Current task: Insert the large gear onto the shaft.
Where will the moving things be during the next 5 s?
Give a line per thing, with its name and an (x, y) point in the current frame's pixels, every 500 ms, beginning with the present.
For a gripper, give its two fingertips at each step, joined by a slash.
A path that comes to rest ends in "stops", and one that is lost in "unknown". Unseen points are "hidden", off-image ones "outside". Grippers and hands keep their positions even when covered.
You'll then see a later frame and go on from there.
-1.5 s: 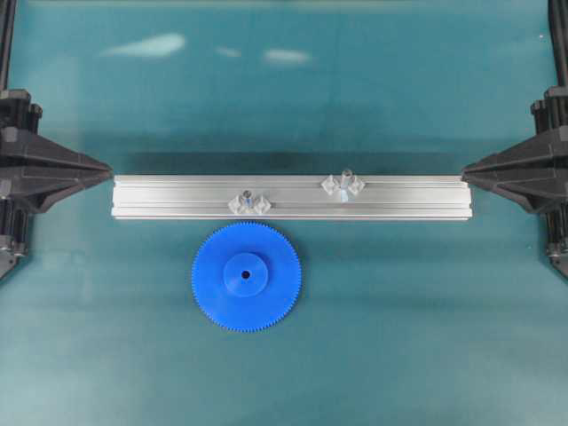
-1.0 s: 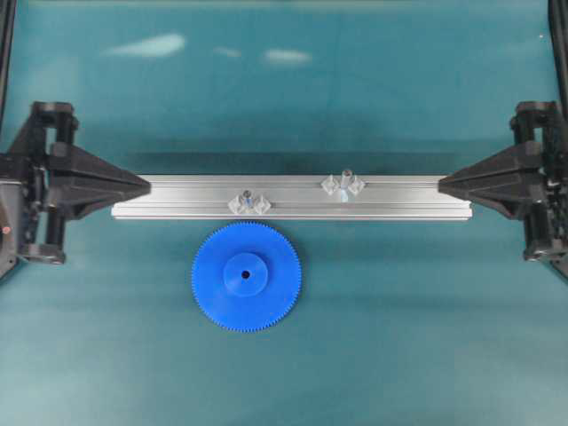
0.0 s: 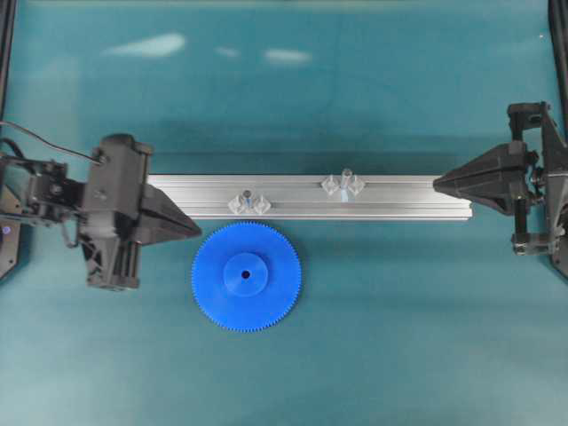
left black gripper: (201, 230)/(201, 234) (215, 239)/(214, 247) (228, 248)/(227, 260) (240, 248)/(234, 281) (245, 245)/(238, 292) (246, 243)/(240, 298) (247, 243)/(240, 300) (248, 244)/(241, 301) (248, 246)/(243, 304) stops
right black gripper: (433, 182)/(433, 186) (436, 186)/(436, 191) (439, 191)/(439, 195) (442, 193)/(442, 198) (447, 197)/(447, 201) (454, 199)/(454, 203) (457, 199)/(457, 203) stops

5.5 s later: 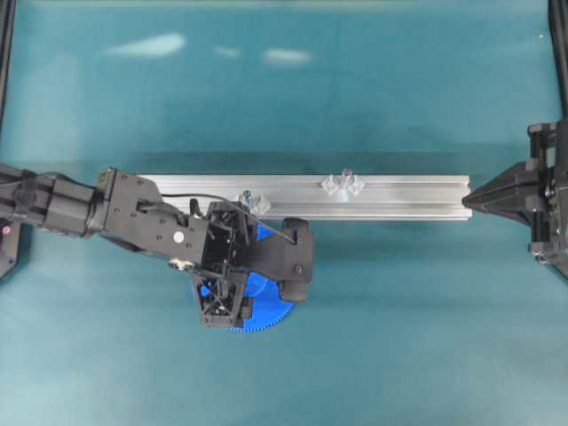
large blue gear: (246, 276) (246, 276) (246, 276) (246, 276) (246, 276) (245, 276) (245, 276) (257, 267) (281, 231) (307, 192) (334, 181)
left black gripper: (248, 246)/(244, 304) (248, 246)/(244, 304) (248, 247)/(245, 303) (248, 250)/(245, 300) (248, 253)/(245, 298) (247, 254)/(245, 297) (248, 253)/(245, 297) (260, 245)/(256, 290) (285, 208)/(279, 255) (310, 168)/(306, 216) (337, 157)/(332, 205)

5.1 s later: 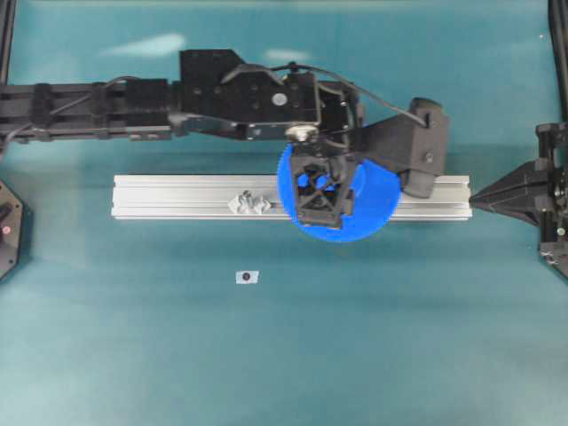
large blue gear: (339, 180) (343, 177) (347, 174) (346, 172) (346, 171) (348, 171) (348, 171) (348, 171) (347, 174) (346, 177) (345, 179)
left black gripper: (343, 156)/(336, 204) (347, 154)/(340, 200) (351, 151)/(344, 196) (350, 150)/(344, 194) (350, 149)/(343, 193) (351, 149)/(345, 193) (351, 149)/(345, 193) (351, 149)/(345, 193) (351, 150)/(345, 197) (350, 152)/(344, 201) (350, 153)/(344, 205)

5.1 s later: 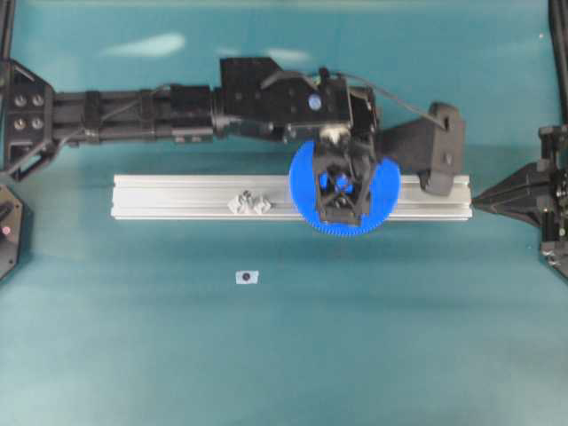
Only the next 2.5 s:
left black gripper: (350, 154)/(343, 206) (351, 154)/(344, 212) (352, 150)/(348, 211) (353, 146)/(350, 208) (353, 142)/(351, 204) (353, 138)/(352, 200)

